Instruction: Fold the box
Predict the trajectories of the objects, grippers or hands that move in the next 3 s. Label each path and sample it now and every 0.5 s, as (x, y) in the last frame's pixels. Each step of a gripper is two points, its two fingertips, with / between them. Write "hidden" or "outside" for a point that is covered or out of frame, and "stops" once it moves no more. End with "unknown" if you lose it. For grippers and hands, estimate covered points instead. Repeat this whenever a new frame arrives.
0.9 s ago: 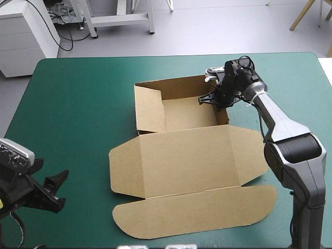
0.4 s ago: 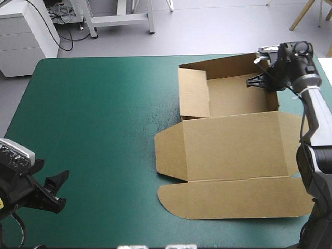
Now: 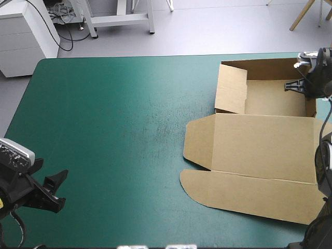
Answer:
open brown cardboard box: (264, 141) (271, 151) stops
left gripper: (67, 170)/(65, 199) (65, 169)/(63, 198) (62, 168)/(62, 197) (56, 163)/(58, 192) (48, 158)/(54, 184) (44, 170)/(57, 186) (41, 182)/(60, 189)
right gripper: (307, 98)/(313, 98) (318, 119)/(325, 120) (310, 112)/(331, 115) (301, 94)/(319, 101) (261, 107)/(273, 129) (266, 149)/(271, 185) (272, 190)/(269, 240)

